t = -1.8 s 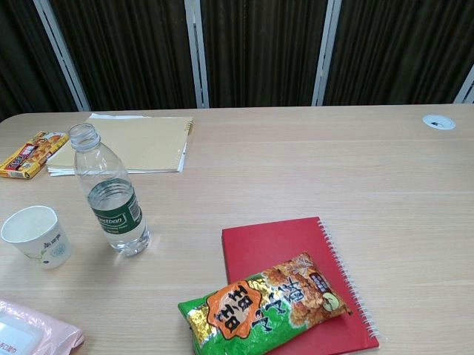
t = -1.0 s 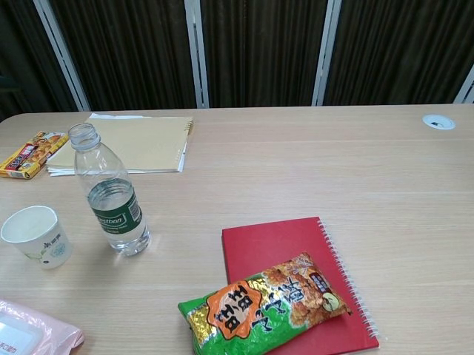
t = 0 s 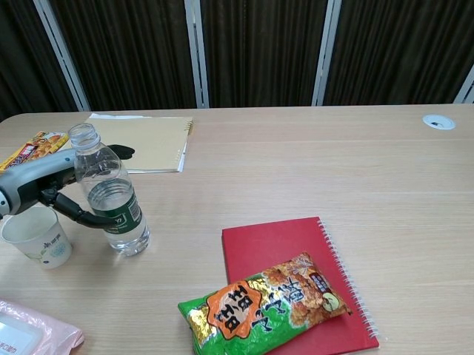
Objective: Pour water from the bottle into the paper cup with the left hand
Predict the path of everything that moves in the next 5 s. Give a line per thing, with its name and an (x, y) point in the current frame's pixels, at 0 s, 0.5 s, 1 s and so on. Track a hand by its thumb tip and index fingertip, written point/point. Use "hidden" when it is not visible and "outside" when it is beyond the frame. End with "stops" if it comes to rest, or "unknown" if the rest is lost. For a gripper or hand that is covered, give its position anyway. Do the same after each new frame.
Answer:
clear water bottle with green label: (111, 194) (121, 192) (131, 187) (127, 150) (65, 102) hidden hidden (1, 193) stops
left black and silver robot hand: (116, 223)/(133, 151) (139, 224)/(154, 156) (155, 211)/(166, 177) (155, 168)/(162, 159) (91, 117)/(96, 104) outside outside outside outside outside outside

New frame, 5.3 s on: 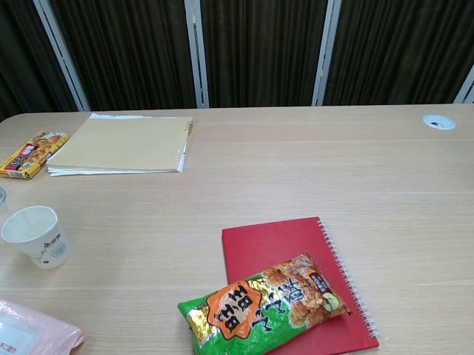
clear water bottle with green label: (2, 195) (3, 191) (4, 184) hidden (56, 114) (128, 128) (144, 165) (149, 178) stops
left black and silver robot hand: outside outside outside outside (72, 116)/(77, 101) (159, 146)/(161, 141) (170, 183)/(172, 174) (173, 198)/(180, 170) (152, 193)/(164, 138) (82, 169)/(102, 95) outside

